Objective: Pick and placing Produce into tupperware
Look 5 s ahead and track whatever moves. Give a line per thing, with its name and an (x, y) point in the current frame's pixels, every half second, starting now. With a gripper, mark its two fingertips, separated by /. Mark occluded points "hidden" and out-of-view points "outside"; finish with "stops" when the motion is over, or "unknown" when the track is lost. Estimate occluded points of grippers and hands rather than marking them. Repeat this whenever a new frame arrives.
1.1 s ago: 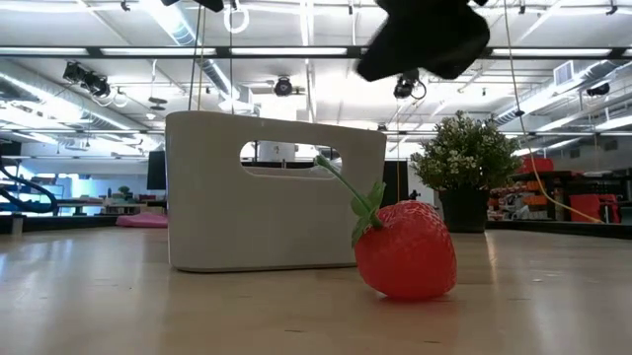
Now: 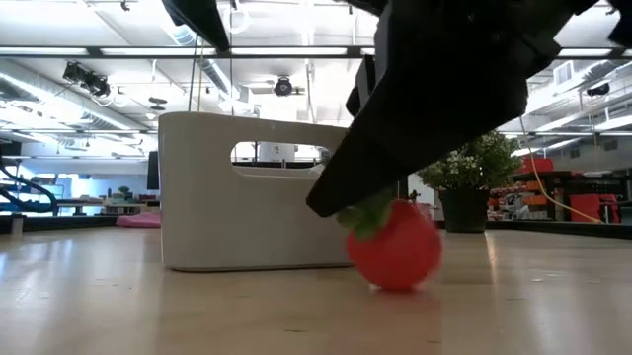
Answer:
red toy strawberry: (392, 243) (354, 209) (316, 176) hidden hidden hidden hidden hidden hidden hidden hidden
robot's left gripper: (227, 49)/(227, 48) (226, 50)/(226, 49) (226, 50)/(226, 49) (220, 54)/(220, 53) outside outside outside outside (155, 34)/(152, 30) (155, 55)/(153, 53) (155, 55)/(153, 53)
robot's right gripper: (314, 203)/(313, 204) outside (261, 117)/(262, 119) (312, 30)/(311, 45) outside outside/(592, 5) outside outside/(532, 6) (544, 44)/(525, 59) (530, 126)/(517, 135) (522, 132)/(511, 140)

